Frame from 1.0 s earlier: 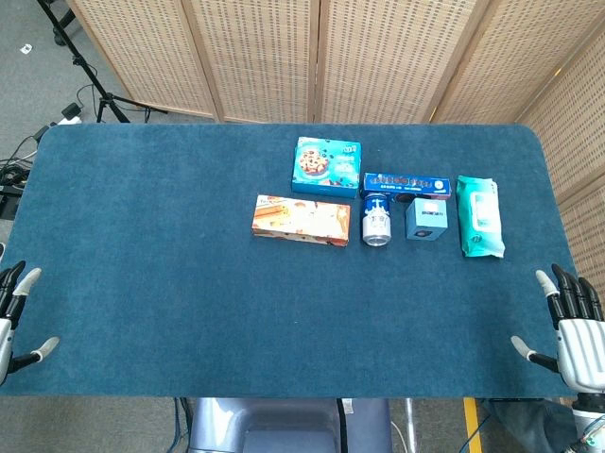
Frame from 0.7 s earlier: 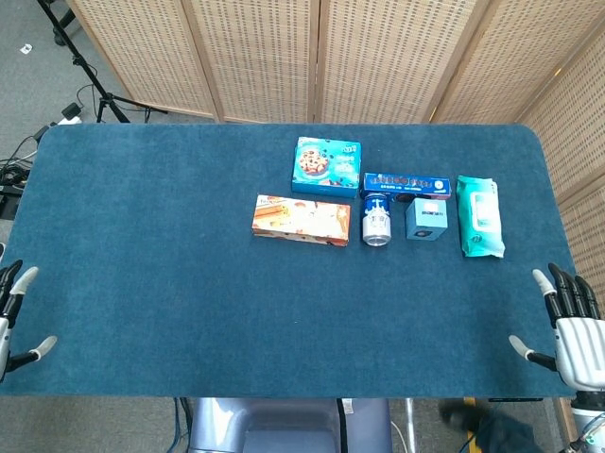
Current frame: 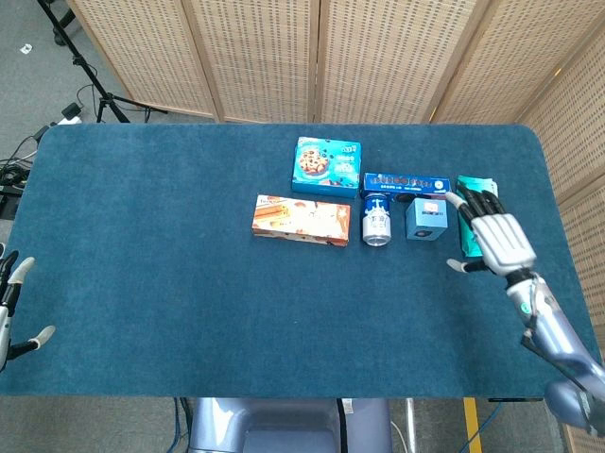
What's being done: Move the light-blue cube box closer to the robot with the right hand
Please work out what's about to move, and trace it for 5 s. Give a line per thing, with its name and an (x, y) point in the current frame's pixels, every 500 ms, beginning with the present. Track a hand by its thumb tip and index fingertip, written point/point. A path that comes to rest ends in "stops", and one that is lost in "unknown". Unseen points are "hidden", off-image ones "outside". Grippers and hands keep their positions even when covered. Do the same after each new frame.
light-blue cube box: (426, 219) (426, 219) (426, 219) (419, 220) (404, 247) (395, 282) (398, 293) (398, 293) (398, 293) (393, 291) (383, 294)
right robot hand: (448, 261)/(446, 193) (424, 248)/(414, 191) (422, 242)/(414, 185) (415, 238)/(415, 193) (404, 267)/(397, 220) (398, 302)/(382, 253) (399, 313)/(378, 257) (391, 317)/(362, 260) (400, 317)/(370, 264) (398, 310)/(378, 268) (390, 312)/(381, 267)

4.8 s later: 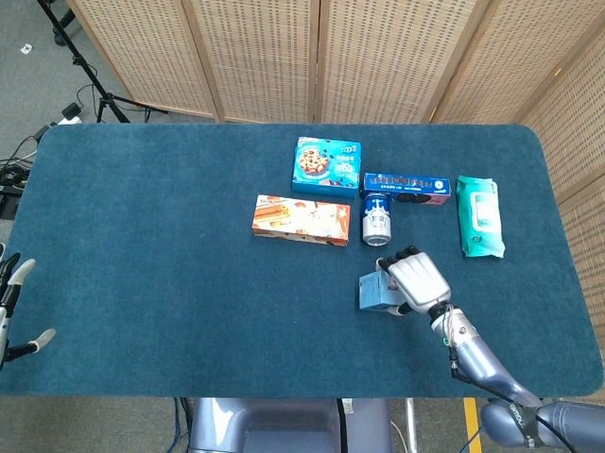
light-blue cube box: (382, 291) (385, 298) (393, 296) (393, 300) (393, 303) (393, 303) (391, 301) (381, 293) (381, 285) stops
left robot hand: (54, 330)/(34, 260) (56, 331)/(37, 262) (58, 332)/(40, 262) (58, 332)/(40, 263) (58, 332)/(40, 263) (56, 331)/(37, 261) (55, 330)/(36, 261) (56, 331)/(38, 262) (60, 333)/(43, 263) (63, 334)/(48, 264) (63, 334)/(49, 264)
right robot hand: (389, 309)/(378, 263) (392, 317)/(385, 273) (402, 311)/(396, 262) (406, 323)/(387, 269) (407, 331)/(377, 274) (396, 325)/(366, 273) (383, 324)/(363, 284) (374, 314)/(364, 278) (376, 302)/(376, 271) (378, 298)/(382, 269) (383, 298)/(387, 260)

